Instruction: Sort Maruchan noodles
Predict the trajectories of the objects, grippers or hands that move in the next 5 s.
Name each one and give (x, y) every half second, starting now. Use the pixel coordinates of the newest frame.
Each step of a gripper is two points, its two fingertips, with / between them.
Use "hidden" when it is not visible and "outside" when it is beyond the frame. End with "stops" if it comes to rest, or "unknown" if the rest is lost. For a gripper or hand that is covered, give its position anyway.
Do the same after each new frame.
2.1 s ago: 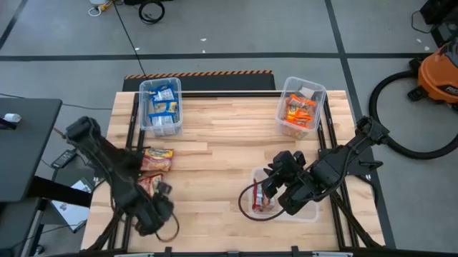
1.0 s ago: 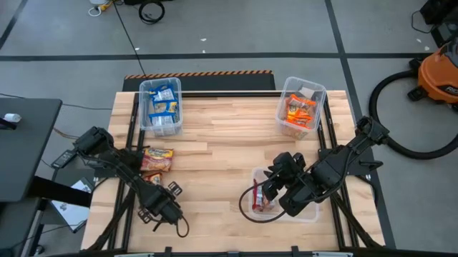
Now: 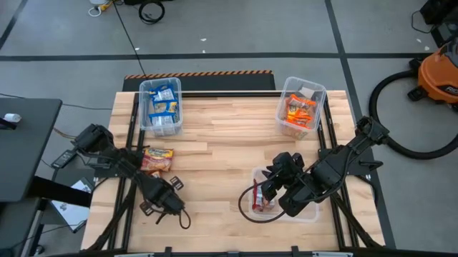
red Maruchan noodle packet: (148, 183) (155, 186) (178, 164) (202, 142) (218, 127) (220, 124) (219, 123) (227, 132) (241, 150) (260, 168) (286, 189)
robot's left gripper: (167, 197)/(164, 200) (171, 194)/(171, 194) (199, 151)/(199, 151) (211, 126)/(211, 126) (218, 114)/(218, 114) (222, 115)/(222, 115) (225, 118)/(225, 118) (224, 120)/(227, 124) (209, 109)/(213, 118) (189, 109)/(194, 118) (191, 117)/(194, 126)
robot's right gripper: (263, 172)/(267, 168) (256, 167)/(260, 162) (228, 166)/(233, 155) (223, 150)/(231, 137) (222, 136)/(230, 126) (223, 128)/(228, 123) (225, 125)/(226, 125) (227, 129)/(227, 129) (243, 132)/(243, 132) (264, 170)/(264, 170) (295, 190)/(295, 190)

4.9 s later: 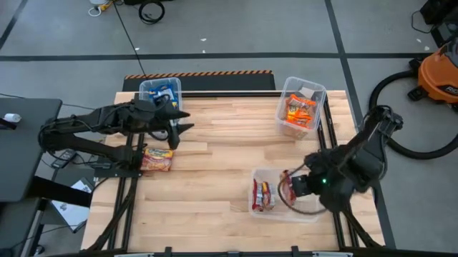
red Maruchan noodle packet: (288, 188) (277, 192) (274, 195) (273, 195) (273, 196) (276, 196) (279, 196) stops
robot's left gripper: (190, 114)/(194, 123) (192, 125)/(195, 136) (194, 135)/(195, 146) (197, 151)/(197, 162) (203, 160)/(203, 172) (203, 161)/(202, 173) (168, 166)/(169, 174) (178, 168)/(175, 178) (173, 165)/(165, 173) (173, 166)/(165, 173) (170, 168)/(167, 170)
robot's right gripper: (293, 187)/(293, 187) (284, 196)/(285, 196) (279, 197)/(279, 197) (280, 194)/(280, 194) (281, 197)/(283, 197) (285, 197)/(289, 195) (278, 191)/(281, 189) (272, 174)/(275, 171) (268, 171)/(271, 168) (266, 166)/(269, 164) (265, 164)/(268, 162)

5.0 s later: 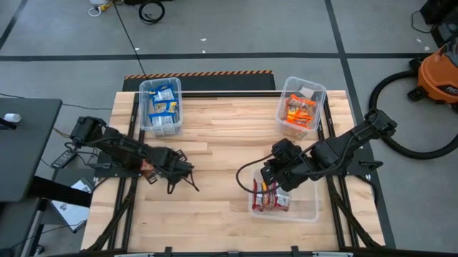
red Maruchan noodle packet: (155, 161) (182, 164) (215, 155) (220, 142) (224, 134) (224, 133) (229, 139) (252, 165) (293, 188) (305, 201) (303, 206)
robot's left gripper: (170, 168)/(167, 170) (197, 170)/(197, 171) (212, 147)/(212, 148) (217, 129)/(217, 130) (221, 123)/(221, 124) (222, 122)/(222, 122) (221, 124)/(223, 127) (195, 112)/(199, 121) (187, 124)/(190, 133) (188, 137)/(189, 147) (187, 147)/(187, 158)
robot's right gripper: (265, 164)/(268, 162) (250, 163)/(254, 158) (223, 182)/(227, 170) (227, 165)/(235, 155) (225, 151)/(234, 143) (228, 145)/(232, 141) (229, 148)/(229, 147) (245, 162)/(245, 162) (287, 185)/(287, 185) (306, 199)/(306, 199) (303, 208)/(303, 208)

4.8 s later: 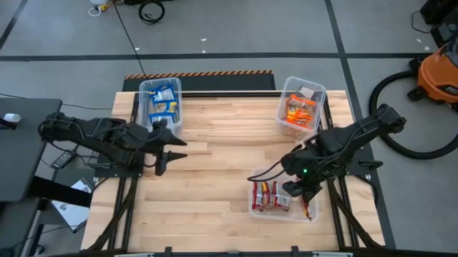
red Maruchan noodle packet: (281, 196) (281, 196) (281, 196) (281, 195) (280, 195) (279, 194) (278, 194) (278, 194) (280, 196) (289, 205) (298, 214)
red Maruchan noodle packet: (306, 204) (299, 209) (301, 206) (297, 198) (295, 196) (293, 197) (292, 196) (292, 196) (294, 198) (303, 207) (312, 217)
clear plastic bin with red noodle packets: (285, 195) (285, 195) (285, 195) (285, 192) (284, 193) (284, 193) (284, 193) (284, 193) (286, 196) (296, 206) (306, 216)
robot's left gripper: (187, 144)/(188, 154) (186, 151)/(186, 161) (185, 152)/(185, 163) (186, 152)/(185, 163) (186, 152)/(186, 163) (197, 162)/(197, 173) (232, 174)/(232, 185) (243, 180)/(243, 190) (236, 188)/(236, 198) (227, 189)/(227, 199) (220, 183)/(220, 194)
robot's right gripper: (307, 204)/(307, 204) (302, 210)/(302, 210) (310, 207)/(311, 207) (299, 201)/(299, 201) (289, 195)/(291, 195) (292, 192)/(297, 191) (281, 158)/(285, 156) (258, 160)/(261, 158) (242, 168)/(244, 164) (258, 171)/(261, 168) (275, 185)/(279, 182)

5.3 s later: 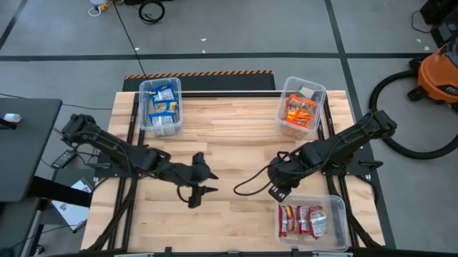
robot's left gripper: (219, 179)/(218, 190) (210, 160)/(209, 171) (227, 142)/(228, 145) (219, 140)/(219, 141) (215, 135)/(215, 136) (206, 137)/(206, 138) (183, 121)/(183, 122) (173, 121)/(173, 122) (176, 138)/(176, 139) (172, 143)/(172, 144) (177, 148)/(177, 149)
robot's right gripper: (280, 193)/(284, 189) (269, 174)/(270, 168) (255, 162)/(255, 161) (272, 151)/(271, 150) (275, 149)/(275, 148) (293, 146)/(293, 145) (302, 147)/(302, 146) (304, 149)/(303, 148) (298, 153)/(298, 152) (293, 157)/(293, 156) (286, 147)/(285, 147)

